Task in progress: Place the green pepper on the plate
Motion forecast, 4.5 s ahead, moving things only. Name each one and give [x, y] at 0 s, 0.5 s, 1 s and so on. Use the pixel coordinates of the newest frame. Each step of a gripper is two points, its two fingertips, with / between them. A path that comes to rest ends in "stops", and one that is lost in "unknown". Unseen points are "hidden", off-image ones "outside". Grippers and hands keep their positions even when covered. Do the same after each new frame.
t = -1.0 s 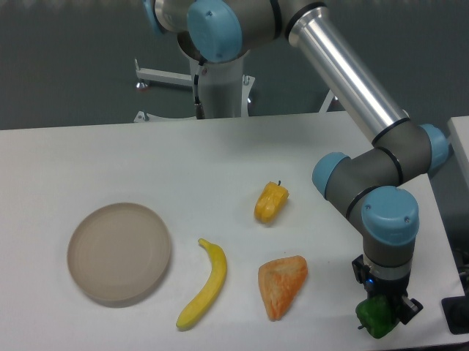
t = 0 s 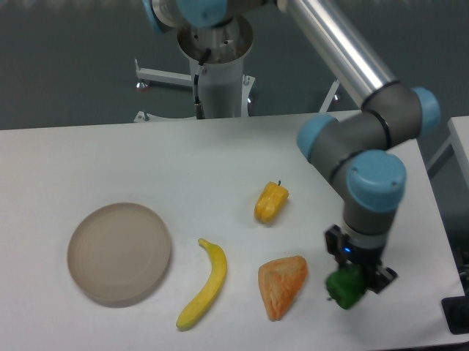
green bell pepper: [347, 287] [257, 265] [167, 256] [126, 249] [120, 248] [119, 251] stops
gripper: [365, 287]/[350, 274] [270, 259]/[255, 248] [161, 250]/[145, 241] [134, 242]/[119, 234] [132, 240]/[118, 231] [131, 247]/[119, 237] [134, 247]/[121, 237] [134, 247]/[121, 237] [136, 248]/[120, 236] [141, 251]/[112, 228]

